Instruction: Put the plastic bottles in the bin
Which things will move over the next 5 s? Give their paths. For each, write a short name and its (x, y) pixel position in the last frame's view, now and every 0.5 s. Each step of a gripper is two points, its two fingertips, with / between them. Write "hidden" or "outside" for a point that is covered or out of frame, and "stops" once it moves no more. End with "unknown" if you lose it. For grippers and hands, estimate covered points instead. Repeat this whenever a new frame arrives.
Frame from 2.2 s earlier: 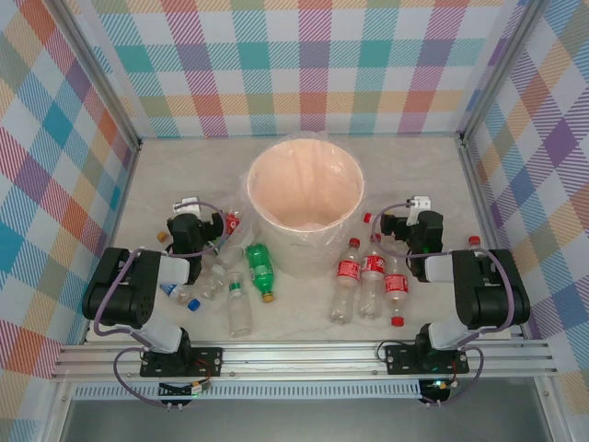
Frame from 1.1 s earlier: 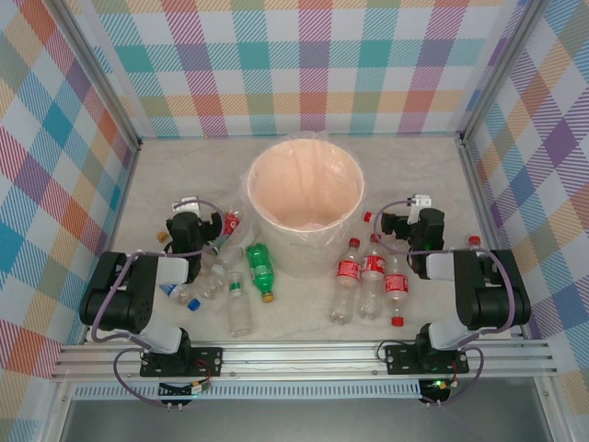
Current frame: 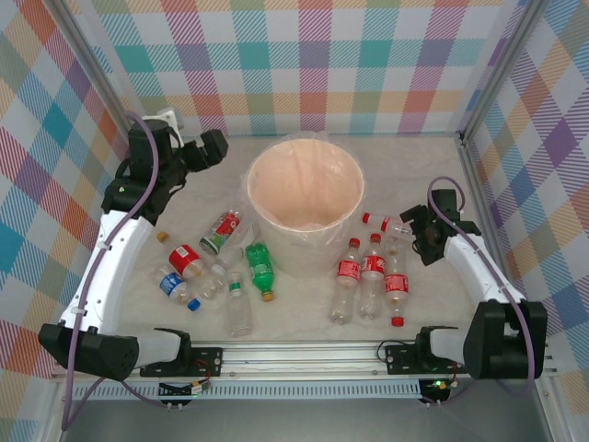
bin with plastic liner: (306, 203) (306, 203) (306, 203) (307, 203) (308, 203) (309, 203) (312, 201) (315, 200) (316, 198) stops
slim clear bottle with red cap: (397, 227) (393, 223) (393, 223) (394, 223) (393, 224) (393, 215) (408, 177) (424, 138) (366, 143) (317, 175) (311, 193)
robot's left gripper: (184, 150)/(217, 138) (204, 166)/(236, 155) (230, 189)/(258, 181) (239, 195)/(261, 187) (248, 194)/(267, 187) (252, 190)/(266, 185) (258, 180)/(268, 175) (260, 175)/(270, 171) (261, 171)/(271, 167) stops
robot's right gripper: (408, 221)/(423, 250) (406, 217)/(418, 245) (407, 209)/(416, 232) (412, 210)/(420, 228) (419, 194)/(429, 217) (401, 207)/(411, 227) (410, 200)/(416, 211) (453, 128)/(464, 138) (352, 101)/(365, 103) (297, 175)/(311, 173) (295, 202)/(315, 199)

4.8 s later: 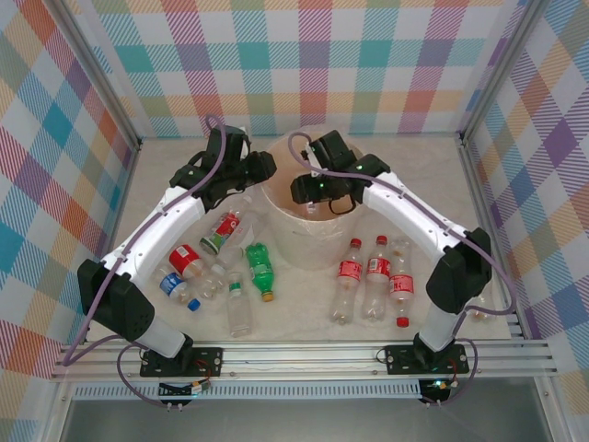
slim clear bottle with red cap: (311, 193) hidden (302, 215) stops
red-label cola bottle: (401, 281) (401, 281) (401, 281) (401, 281) (401, 281) (401, 281) (404, 280) (410, 260) (433, 218) (460, 144) (385, 115)
robot's right gripper: (296, 194)/(312, 191) (293, 202)/(317, 198) (293, 177)/(324, 170) (398, 174)/(432, 184) (396, 249)/(424, 261) (392, 259)/(416, 270) (397, 260)/(416, 270) (409, 238)/(426, 246) (433, 191)/(450, 197) (459, 123)/(478, 128) (379, 93)/(394, 93)

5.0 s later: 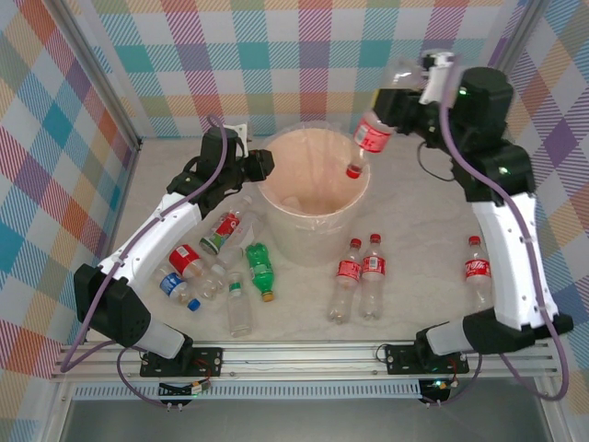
red-label cola bottle: (385, 115) (311, 143) (312, 182) (313, 201) stops
red-label cola bottle: (480, 280) (480, 280) (480, 280) (480, 280) (480, 280) (479, 280) (478, 280) (477, 279) (476, 279) (472, 280) (454, 277)
robot's right gripper: (377, 93)/(392, 93) (300, 123)/(314, 119) (295, 168)/(309, 164) (296, 201)/(315, 192) (290, 196)/(317, 183) (312, 156)/(347, 143) (411, 186)/(452, 191) (465, 234)/(501, 255) (471, 237)/(500, 259) (461, 244)/(488, 265) (441, 250)/(463, 265)

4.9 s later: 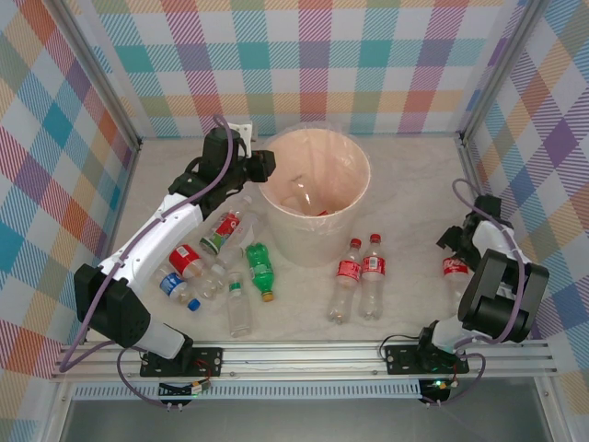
red-label cola bottle: (457, 278) (442, 274) (444, 239) (436, 208) (391, 197) (345, 186) (309, 181) (310, 198) (306, 205) stops
robot's right gripper: (446, 247)/(468, 263) (438, 251)/(456, 264) (441, 219)/(457, 231) (439, 164)/(455, 174) (369, 104)/(386, 106) (288, 112)/(304, 110) (286, 168)/(301, 164) (287, 183)/(307, 175) (287, 164)/(313, 154) (358, 159)/(392, 157) (391, 220)/(420, 229)

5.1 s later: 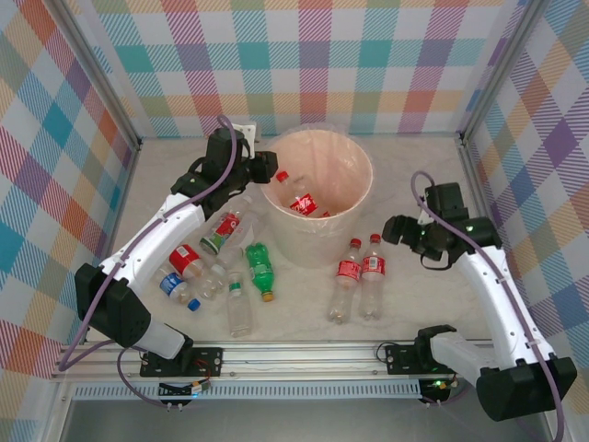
red-label cola bottle: (373, 278) (373, 278) (373, 278) (376, 278) (383, 279) (389, 280) (399, 283) (398, 282) (407, 266) (418, 216) (393, 153)
robot's right gripper: (388, 234)/(415, 244) (370, 253)/(396, 267) (366, 257)/(390, 268) (386, 258)/(410, 268) (370, 256)/(397, 267) (386, 257)/(413, 270) (382, 266)/(413, 280) (389, 268)/(410, 277) (401, 250)/(418, 259) (418, 209)/(434, 215) (386, 141)/(400, 142)

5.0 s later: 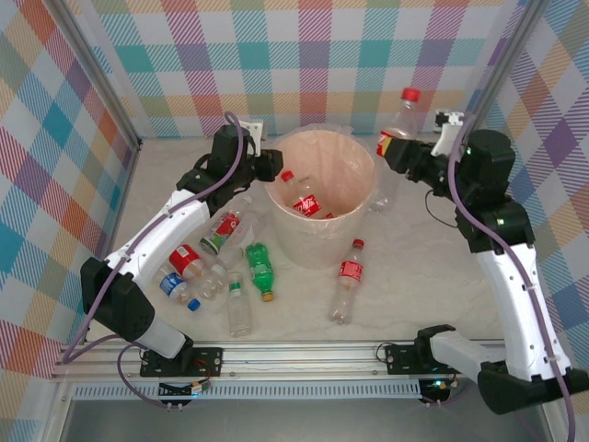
red-label cola bottle: (393, 153) (329, 144) (323, 168) (322, 184) (320, 191) stops
robot's right gripper: (387, 142)/(401, 143) (321, 133)/(334, 131) (313, 159)/(327, 156) (310, 188)/(327, 184) (308, 187)/(332, 183) (318, 167)/(345, 164) (390, 184)/(421, 192) (383, 236)/(409, 252) (359, 259)/(381, 274) (355, 260)/(373, 273) (368, 263)/(389, 277)

